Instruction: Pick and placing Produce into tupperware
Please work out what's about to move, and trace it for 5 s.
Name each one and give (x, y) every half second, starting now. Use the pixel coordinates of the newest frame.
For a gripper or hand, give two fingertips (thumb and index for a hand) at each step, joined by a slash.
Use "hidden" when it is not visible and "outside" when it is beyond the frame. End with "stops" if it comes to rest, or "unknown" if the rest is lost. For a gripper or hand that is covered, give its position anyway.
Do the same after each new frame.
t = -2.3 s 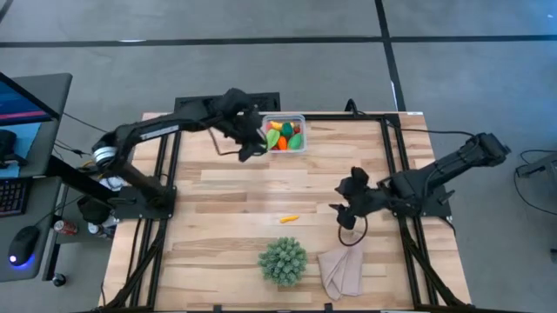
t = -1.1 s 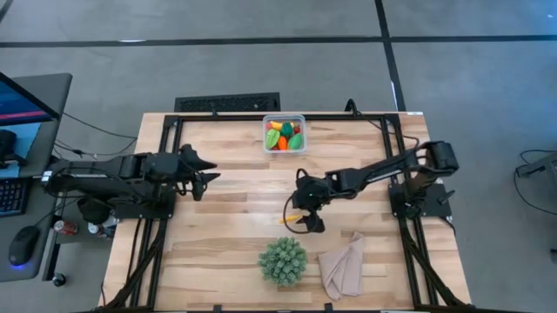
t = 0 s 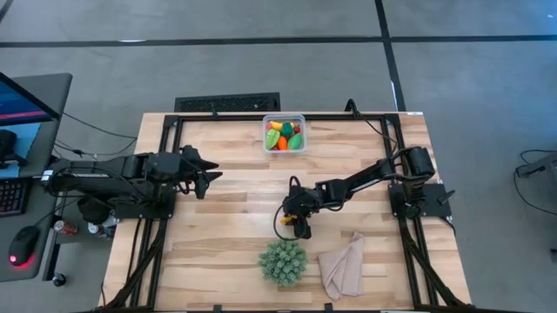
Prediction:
yellow toy chili pepper: (289, 218) hidden hidden hidden hidden hidden hidden (285, 147) stops
robot's right gripper: (286, 225)/(286, 218) (286, 219)/(286, 217) (284, 205)/(284, 205) (293, 160)/(293, 160) (300, 131)/(300, 131) (290, 137)/(290, 137) (285, 136)/(285, 135) (283, 138)/(285, 135) (280, 133)/(284, 130) (281, 124)/(283, 118) (300, 129)/(301, 123)

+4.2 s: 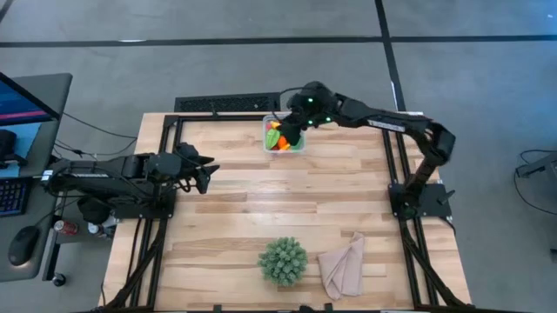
robot's right gripper: (277, 128)/(279, 124) (291, 126)/(293, 121) (303, 126)/(305, 119) (313, 138)/(315, 131) (327, 145)/(330, 139) (343, 145)/(346, 139) (360, 142)/(363, 137) (364, 145)/(366, 141) (366, 147)/(367, 142) (354, 160)/(356, 154) (347, 172)/(349, 166)

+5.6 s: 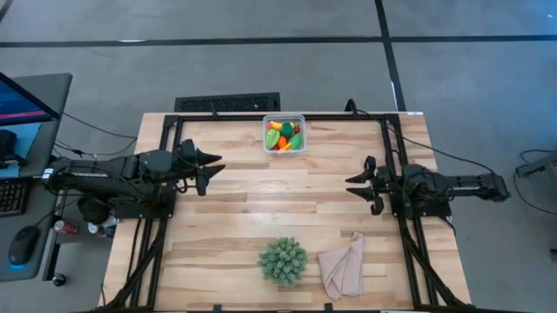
robot's left gripper: (223, 158)/(226, 166) (224, 158)/(227, 166) (220, 160)/(221, 171) (201, 165)/(200, 177) (194, 169)/(193, 181) (185, 180)/(183, 192) (188, 176)/(186, 188) (201, 172)/(199, 183) (202, 172)/(200, 183) (204, 175)/(202, 185) (210, 171)/(210, 181)

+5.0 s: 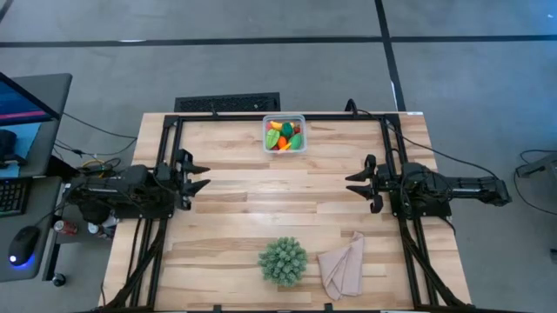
robot's left gripper: (210, 171)/(210, 181) (216, 175)/(216, 185) (218, 180)/(218, 190) stops

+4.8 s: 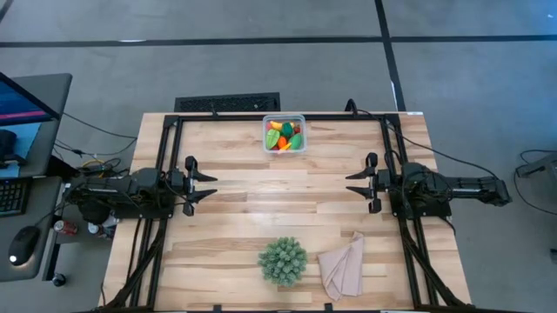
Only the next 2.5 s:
human hand: outside outside (0, 268)/(17, 254) (1, 244)/(19, 227) (0, 244)/(11, 232) (0, 246)/(10, 234)

